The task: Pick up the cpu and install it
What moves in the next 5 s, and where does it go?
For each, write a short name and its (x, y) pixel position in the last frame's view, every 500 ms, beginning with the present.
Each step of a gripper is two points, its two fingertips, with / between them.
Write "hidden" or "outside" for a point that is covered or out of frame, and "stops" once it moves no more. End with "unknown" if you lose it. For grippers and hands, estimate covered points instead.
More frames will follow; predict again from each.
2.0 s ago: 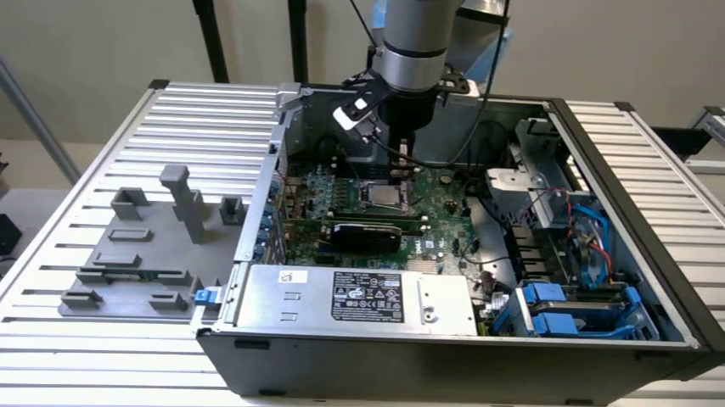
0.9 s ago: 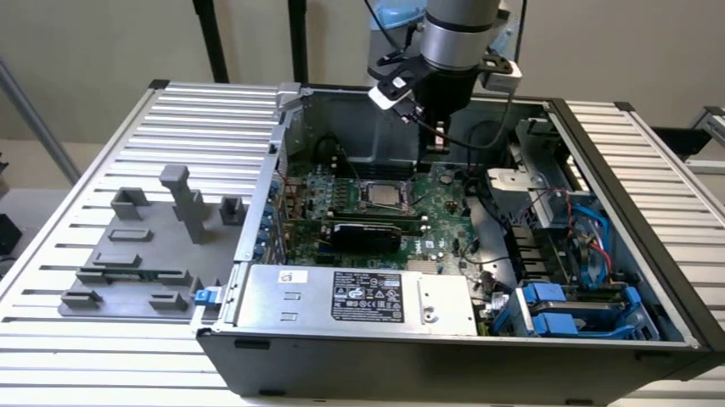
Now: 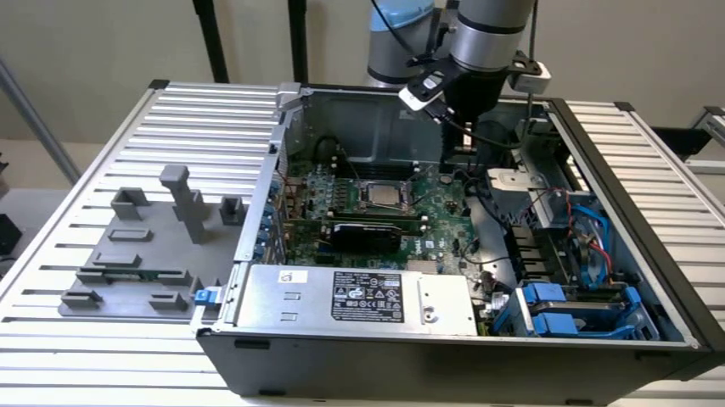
gripper: (446, 173)/(446, 173) (447, 176)/(447, 176) (445, 181)/(445, 180) (443, 183)/(443, 183) (436, 183)/(436, 183) (425, 183)/(425, 183) (414, 184)/(414, 184) (403, 185)/(403, 185) (391, 187)/(391, 186) (379, 188)/(379, 188) (367, 189)/(367, 189)

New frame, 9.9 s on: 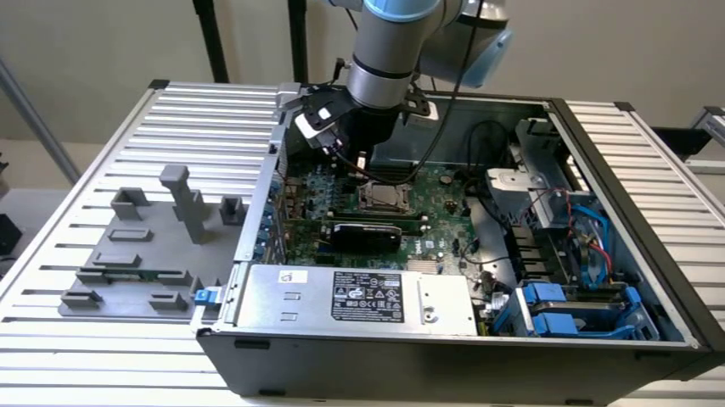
gripper: (349, 193)/(349, 193) (348, 193)/(348, 193) (347, 192)/(347, 191) (345, 188)/(345, 188) (342, 185)/(342, 185) (339, 184)/(339, 184) (338, 184)/(338, 184) (337, 183)/(337, 183) (332, 183)/(332, 182) (329, 180)/(329, 180) (330, 175)/(330, 174)

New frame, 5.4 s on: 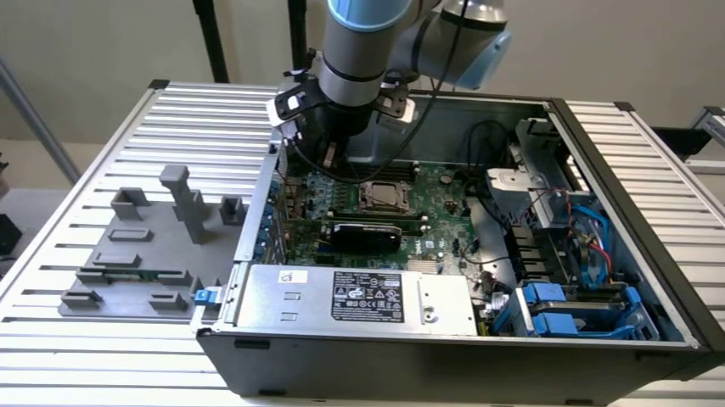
metal CPU socket lever: (351, 167) (351, 167) (351, 167) (352, 167) (355, 166) (357, 166) (360, 165) (365, 166) (370, 167) (373, 169) (376, 172)
gripper: (330, 172)/(330, 171) (331, 167)/(331, 167) (332, 165)/(332, 164) (334, 163)/(334, 163) (336, 159)/(336, 159) (340, 157)/(340, 157) (353, 158)/(353, 157) (366, 158)/(366, 158) (368, 160)/(368, 160) (367, 165)/(367, 165) (366, 169)/(366, 168)

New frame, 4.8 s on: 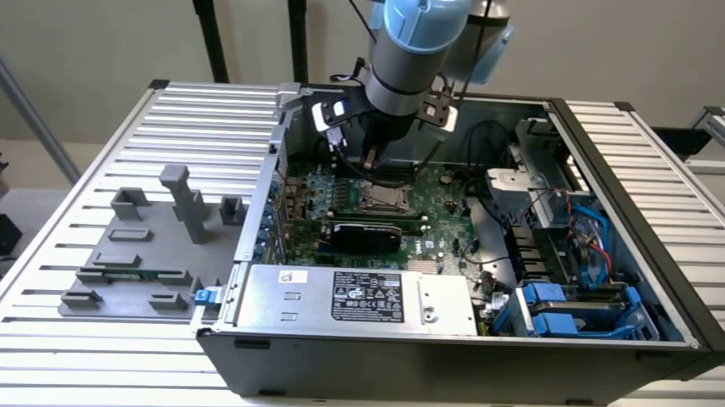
gripper: (367, 167)/(367, 167) (365, 170)/(366, 170) (365, 173)/(365, 173) (366, 177)/(366, 176) (370, 177)/(370, 177) (374, 177)/(374, 177) stops

